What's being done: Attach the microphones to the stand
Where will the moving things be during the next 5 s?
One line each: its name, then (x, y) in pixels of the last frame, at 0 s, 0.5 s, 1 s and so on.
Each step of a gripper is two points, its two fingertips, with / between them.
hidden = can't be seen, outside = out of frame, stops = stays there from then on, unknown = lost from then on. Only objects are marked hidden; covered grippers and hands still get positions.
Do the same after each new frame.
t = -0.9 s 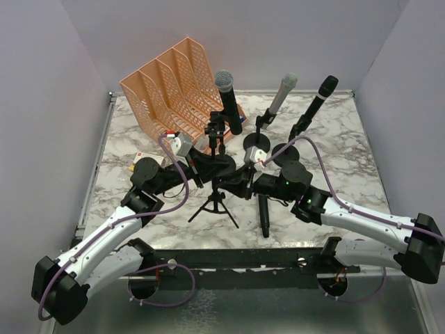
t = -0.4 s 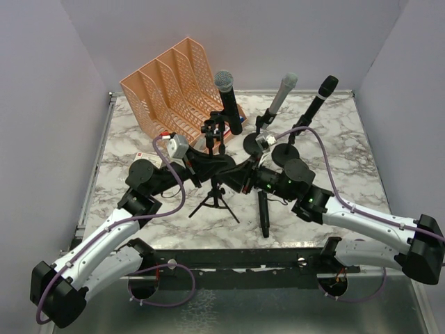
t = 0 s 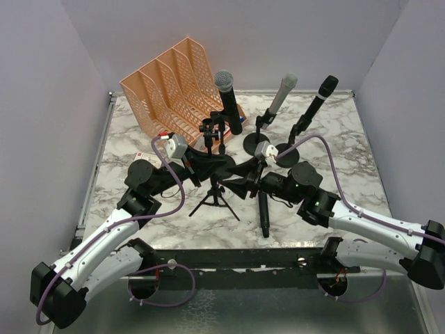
black tripod microphone stand: (214, 174) (214, 174) (213, 174) (210, 171) (209, 173) (211, 182) (214, 184) stops
black microphone with white ring: (263, 206) (263, 206) (263, 206) (263, 206) (263, 206) (263, 206) (263, 206) (263, 206) (262, 206) (261, 205) (268, 162)
robot's left gripper: (226, 158)/(226, 159) (226, 158)/(226, 159) (226, 158)/(227, 159) (222, 155)/(223, 156) (221, 160)/(221, 160) (228, 173)/(229, 173) (221, 173)/(227, 180) (197, 167)/(213, 178) (175, 162)/(194, 169) (176, 163)/(198, 170) (185, 162)/(206, 172)
robot's right gripper: (220, 181)/(225, 170) (217, 183)/(220, 172) (218, 178)/(218, 177) (217, 174)/(219, 173) (239, 159)/(250, 160) (251, 167)/(264, 168) (252, 172)/(269, 174) (255, 188)/(272, 190) (253, 199)/(267, 199) (257, 198)/(263, 198) (259, 167)/(266, 167)

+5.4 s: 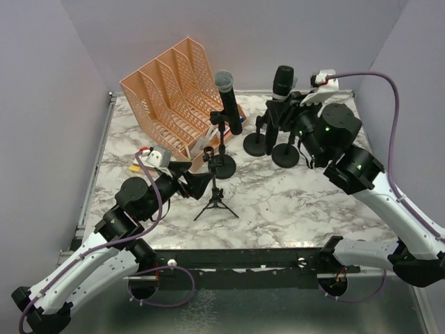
black microphone with white ring: (277, 109) (228, 103) (204, 104) (203, 111) (204, 118) stops
robot's left gripper: (194, 164)/(213, 174) (196, 162)/(214, 172) (197, 164)/(214, 174) (196, 163)/(214, 173) (196, 163)/(214, 173) (197, 162)/(215, 172) (196, 162)/(214, 172) (191, 163)/(211, 173) (171, 167)/(194, 173) (136, 162)/(162, 156) (132, 159)/(161, 156)
robot's right gripper: (270, 101)/(278, 100) (214, 90)/(220, 83) (194, 100)/(198, 94) (193, 111)/(197, 105) (195, 118)/(199, 112) (200, 121)/(204, 115) (196, 124)/(201, 118) (196, 119)/(203, 113) (209, 114)/(223, 104) (295, 138)/(315, 141) (348, 175)/(371, 187)

